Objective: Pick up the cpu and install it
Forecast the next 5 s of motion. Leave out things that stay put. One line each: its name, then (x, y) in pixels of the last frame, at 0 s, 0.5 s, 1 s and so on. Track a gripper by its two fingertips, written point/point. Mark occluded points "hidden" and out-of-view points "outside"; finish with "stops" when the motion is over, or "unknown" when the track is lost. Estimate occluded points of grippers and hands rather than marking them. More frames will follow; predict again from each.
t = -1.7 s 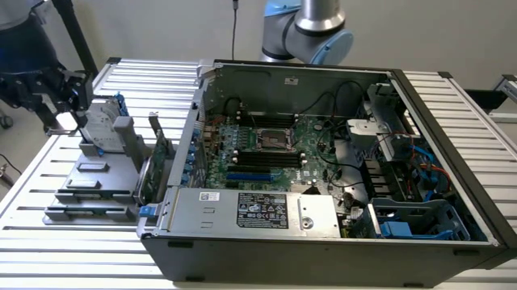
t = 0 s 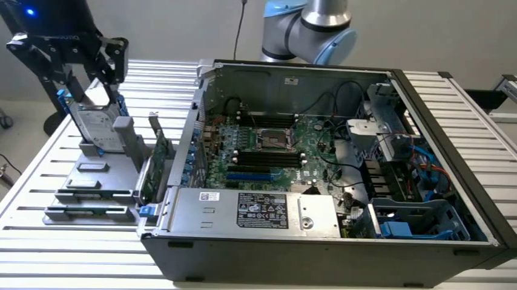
silver square CPU: (95, 97) (110, 97) (125, 97) (140, 97) (155, 96) (170, 96) (185, 96) (200, 97) (215, 100) (229, 103) (242, 104)
gripper: (114, 100)/(84, 100) (129, 99)/(99, 99) (144, 99)/(114, 99) (158, 98)/(129, 98) (173, 97)/(144, 97) (187, 97)/(159, 97) (201, 97)/(173, 97) (215, 98)/(187, 98) (229, 101)/(202, 101) (243, 105)/(216, 105) (256, 106)/(230, 107)

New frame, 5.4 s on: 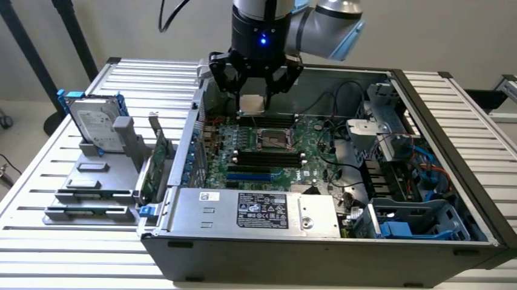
silver square CPU: (252, 104) (258, 102) (263, 101) (264, 100) (266, 100) (269, 101) (271, 103) (273, 105) (275, 107) (277, 109) (278, 111)
gripper: (264, 106)/(239, 106) (271, 104)/(247, 104) (274, 102)/(251, 102) (276, 101)/(253, 101) (277, 102)/(255, 102) (280, 103)/(257, 103) (282, 105)/(260, 105) (284, 107)/(262, 107) (286, 109)/(264, 109) stops

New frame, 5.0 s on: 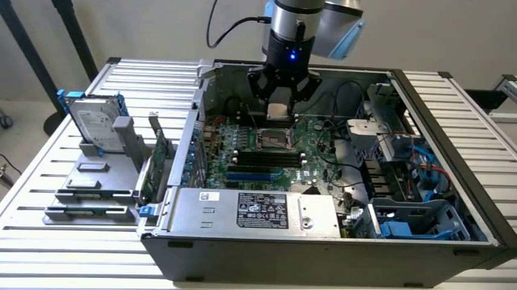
silver square CPU: (278, 111) (277, 114) (277, 116) (276, 118) (276, 118) (276, 119) (276, 119) stops
gripper: (287, 113)/(267, 112) (287, 115)/(266, 114) (286, 118)/(266, 117) (286, 120)/(266, 119) (286, 120)/(266, 119) (286, 120)/(266, 119) (286, 120)/(266, 119) (285, 122)/(265, 120) (285, 124)/(265, 121) stops

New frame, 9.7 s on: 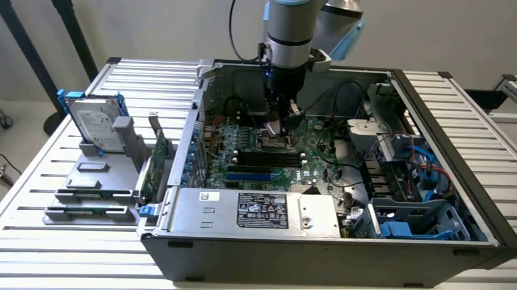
gripper: (283, 135)/(274, 122) (282, 136)/(276, 122) (282, 136)/(277, 123) (281, 137)/(278, 123) (280, 139)/(278, 125) (279, 140)/(278, 126) (277, 140)/(276, 126) stops

